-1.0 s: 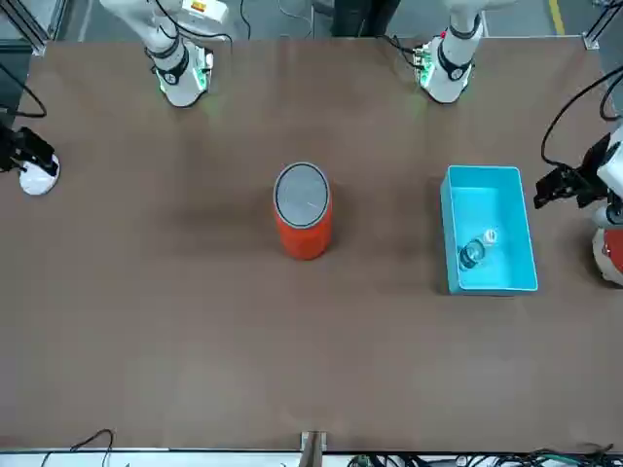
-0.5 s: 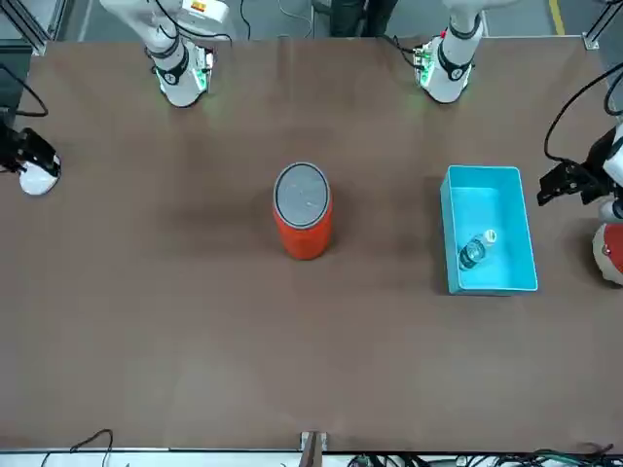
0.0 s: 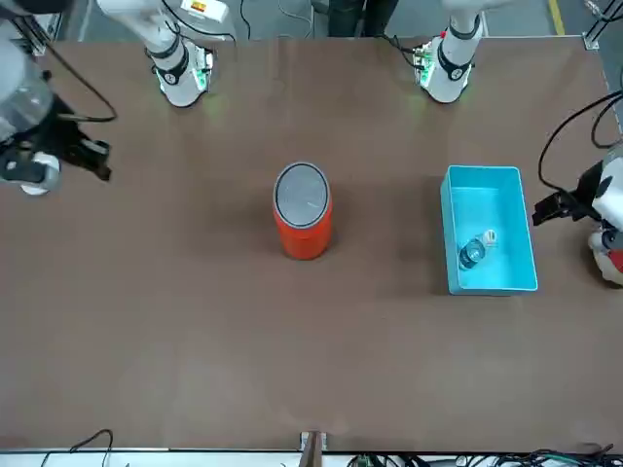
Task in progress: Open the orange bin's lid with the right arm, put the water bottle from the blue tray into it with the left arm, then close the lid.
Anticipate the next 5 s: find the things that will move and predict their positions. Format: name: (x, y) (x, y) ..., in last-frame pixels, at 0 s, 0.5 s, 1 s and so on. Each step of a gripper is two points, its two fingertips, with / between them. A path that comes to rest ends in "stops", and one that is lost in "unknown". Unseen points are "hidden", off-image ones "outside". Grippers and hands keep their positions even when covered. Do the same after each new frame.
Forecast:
gray bin lid: (302, 195) (302, 195) (302, 195) (302, 195) (302, 196) (301, 197) (301, 198) (299, 193) (293, 189) stops
clear water bottle: (477, 249) (477, 249) (477, 249) (477, 249) (478, 248) (487, 242) (500, 237) (472, 228) (425, 213) (359, 202) (320, 197)
left gripper: (104, 181)/(109, 174) (203, 183)/(208, 178) (276, 173)/(281, 172) (304, 194)/(309, 193) (310, 207)/(315, 206) (316, 204)/(321, 202) (317, 203)/(322, 202) (314, 195)/(320, 193) (286, 183)/(292, 181) (197, 197)/(202, 193) (140, 202)/(144, 197)
right gripper: (532, 217)/(535, 226) (488, 232)/(491, 243) (473, 235)/(476, 246) (469, 236)/(473, 248) (474, 236)/(478, 247) (486, 230)/(490, 241) (501, 225)/(505, 235) (472, 214)/(478, 226) (424, 196)/(431, 207) (356, 184)/(363, 195) (317, 180)/(324, 191)

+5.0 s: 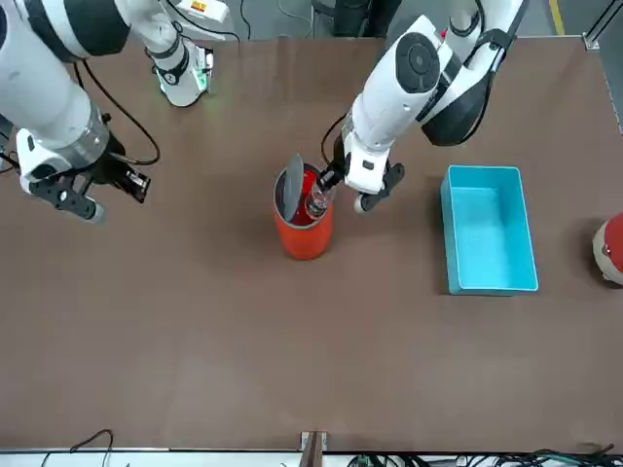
gray bin lid: (292, 187) (292, 187) (291, 187) (291, 189) (291, 189) (293, 188) (297, 191) (302, 195) stops
clear water bottle: (320, 197) (315, 197) (311, 212) (300, 223) (300, 223) (300, 223) hidden hidden hidden hidden hidden
left gripper: (140, 202)/(144, 197) (147, 204)/(151, 199) (151, 204)/(155, 199) (181, 201)/(186, 197) (257, 172)/(262, 170) (297, 176)/(302, 174) (301, 184)/(306, 182) (305, 192)/(310, 191) (299, 195)/(304, 194) (208, 189)/(213, 186) (117, 184)/(123, 178)
right gripper: (317, 180)/(324, 191) (311, 182)/(317, 193) (331, 206)/(336, 216) (408, 244)/(414, 253) (479, 245)/(484, 255) (527, 214)/(531, 224) (521, 206)/(525, 215) (516, 198)/(519, 207) (523, 202)/(527, 211) stops

